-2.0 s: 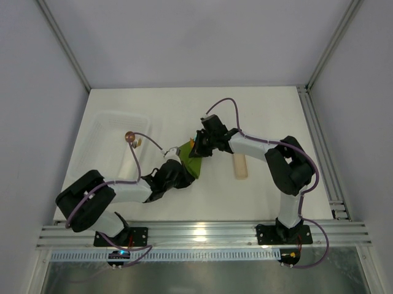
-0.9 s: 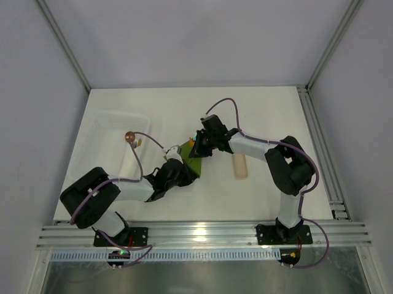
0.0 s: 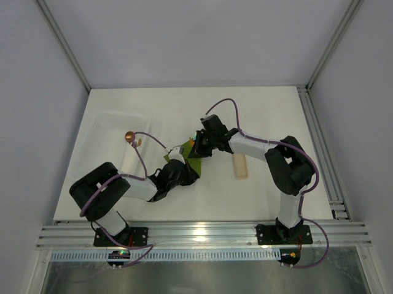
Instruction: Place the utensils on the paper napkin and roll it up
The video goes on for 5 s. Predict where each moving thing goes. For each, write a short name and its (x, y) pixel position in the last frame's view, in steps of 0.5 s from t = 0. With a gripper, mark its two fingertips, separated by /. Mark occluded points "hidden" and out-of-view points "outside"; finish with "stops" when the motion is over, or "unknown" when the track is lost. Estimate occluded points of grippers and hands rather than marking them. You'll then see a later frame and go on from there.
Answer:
robot's left gripper: (199, 175)/(199, 175) (199, 175)/(199, 175) (199, 175)/(199, 175) (194, 179)/(194, 179) (186, 178)/(186, 178) (192, 176)/(195, 176) (195, 171)/(195, 171) (195, 174)/(195, 174) (190, 173)/(190, 173) (185, 173)/(185, 173) (184, 173)/(184, 173)
robot's right gripper: (189, 157)/(189, 157) (187, 157)/(187, 157) (186, 158)/(186, 158) (185, 158)/(185, 158) (182, 156)/(182, 156) (182, 156)/(182, 156) (182, 156)/(182, 156) (181, 155)/(181, 155) stops

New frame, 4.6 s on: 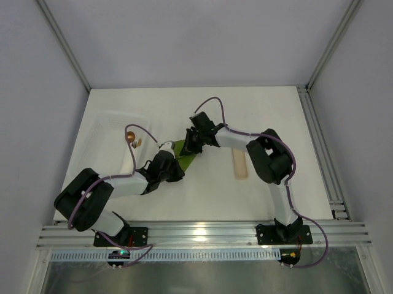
green paper napkin: (182, 154) (182, 154) (183, 154) (181, 154) (180, 154) (179, 154) (179, 155) (179, 156) (182, 160) (190, 166) (192, 170)
robot's left gripper: (184, 173)/(184, 173) (184, 173)/(184, 173) (184, 173)/(184, 173) (184, 173)/(184, 173) (182, 173)/(182, 173) (181, 171)/(181, 171) (179, 166)/(179, 166) (163, 156)/(163, 156) (157, 161)/(157, 161) (165, 163)/(165, 163) (185, 166)/(185, 166)
robot's right gripper: (181, 155)/(181, 155) (179, 151)/(185, 152) (180, 145)/(188, 146) (187, 159)/(192, 159) (183, 157)/(183, 157) (177, 156)/(177, 156) (174, 158)/(174, 158) (174, 159)/(174, 159) (182, 164)/(182, 164) (193, 173)/(193, 173) (192, 176)/(192, 176)

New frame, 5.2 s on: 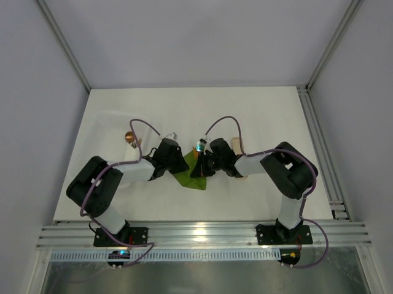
robot's right gripper: (192, 176)/(192, 176) (193, 177)/(193, 177) (199, 183)/(199, 183) (197, 183)/(197, 183) (198, 187)/(198, 187) (199, 183)/(199, 183) (195, 168)/(195, 168) (194, 168)/(194, 168) (195, 161)/(195, 161) (195, 169)/(195, 169) (194, 174)/(194, 174)

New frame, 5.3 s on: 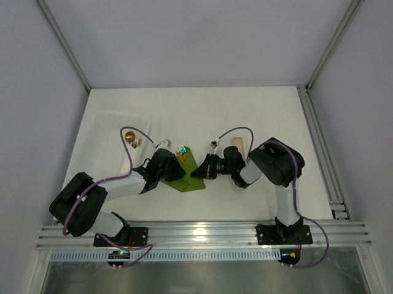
robot's right gripper: (191, 175)/(191, 175) (189, 178)/(189, 178) (188, 180)/(188, 180) (199, 168)/(207, 168) (193, 166)/(198, 167) (196, 164)/(197, 164) (195, 160)/(198, 161) (193, 154)/(195, 155) (190, 151)/(196, 152) (193, 162)/(197, 163) (193, 169)/(194, 169)

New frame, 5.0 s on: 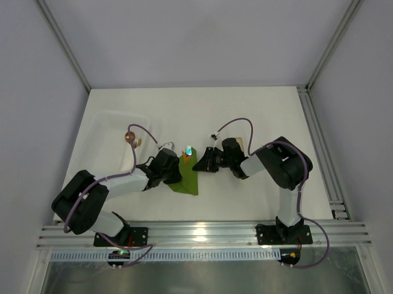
robot's left gripper: (182, 178)/(182, 178) (182, 178)/(182, 178) (182, 178)/(182, 178) (182, 179)/(182, 179) (182, 179)/(182, 179) (180, 180)/(180, 180) (179, 181)/(179, 181) (179, 181)/(179, 181) (178, 181)/(178, 181) (165, 173)/(173, 172) (157, 175)/(164, 173)
robot's right gripper: (193, 169)/(194, 169) (192, 169)/(195, 170) (191, 180)/(193, 180) (193, 181)/(193, 181) (190, 184)/(194, 185) (193, 185)/(198, 185) (193, 174)/(193, 174) (185, 181)/(185, 181) stops

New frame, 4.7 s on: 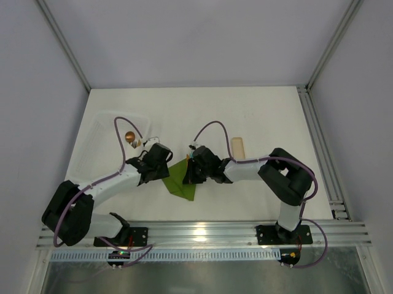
green paper napkin: (181, 179) (181, 179) (181, 179) (182, 179) (184, 178) (186, 177) stops
robot's left gripper: (159, 174)/(166, 172) (156, 175)/(162, 173) (161, 171)/(164, 170) (165, 172)/(165, 172) (174, 176)/(174, 176) (178, 168)/(178, 168) (181, 173)/(181, 173) (182, 172)/(182, 172) (181, 172)/(181, 172) (185, 168)/(185, 168) (188, 168)/(188, 168)
robot's right gripper: (184, 182)/(184, 182) (184, 182)/(184, 182) (184, 182)/(184, 182) (184, 182)/(184, 182) (185, 182)/(185, 182) (184, 182)/(184, 182) (184, 183)/(184, 183) (187, 183)/(187, 183) (187, 190)/(187, 190) (187, 191)/(187, 191) (184, 191)/(184, 191)

